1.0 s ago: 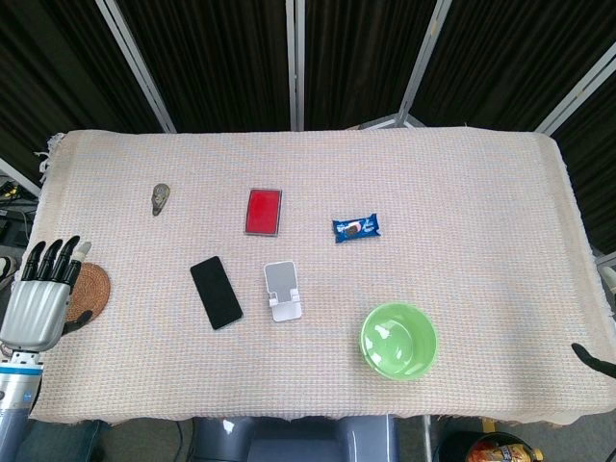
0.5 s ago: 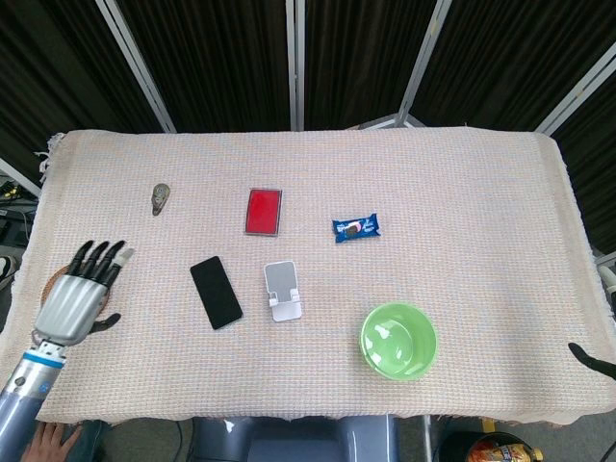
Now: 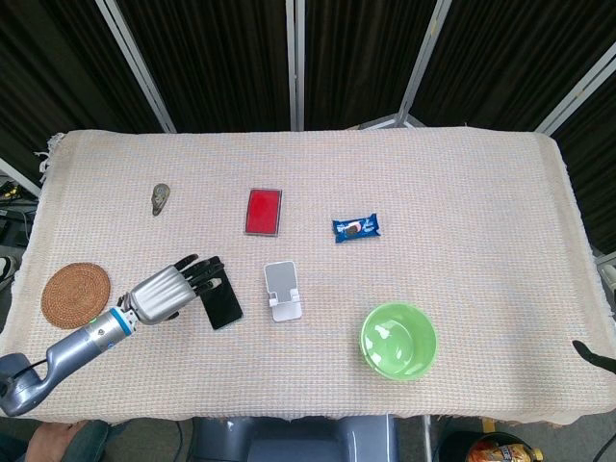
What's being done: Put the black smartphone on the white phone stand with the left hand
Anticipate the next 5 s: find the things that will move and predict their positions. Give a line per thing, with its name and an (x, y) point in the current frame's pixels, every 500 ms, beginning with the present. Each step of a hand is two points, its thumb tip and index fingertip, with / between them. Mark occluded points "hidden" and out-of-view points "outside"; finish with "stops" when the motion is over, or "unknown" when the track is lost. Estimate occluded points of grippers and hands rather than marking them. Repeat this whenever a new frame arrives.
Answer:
black smartphone: (217, 293) (217, 293) (218, 291) (221, 286) (231, 275) (252, 258) (269, 258) (277, 265) stops
left robot hand: (176, 315)/(219, 282) (191, 314)/(232, 290) (204, 307)/(246, 289) (210, 300)/(252, 287) (221, 291)/(260, 278) (240, 278)/(279, 265) (253, 274)/(289, 260) (259, 277)/(295, 264) (261, 277)/(298, 263) (262, 275)/(304, 257) (267, 273)/(301, 253)

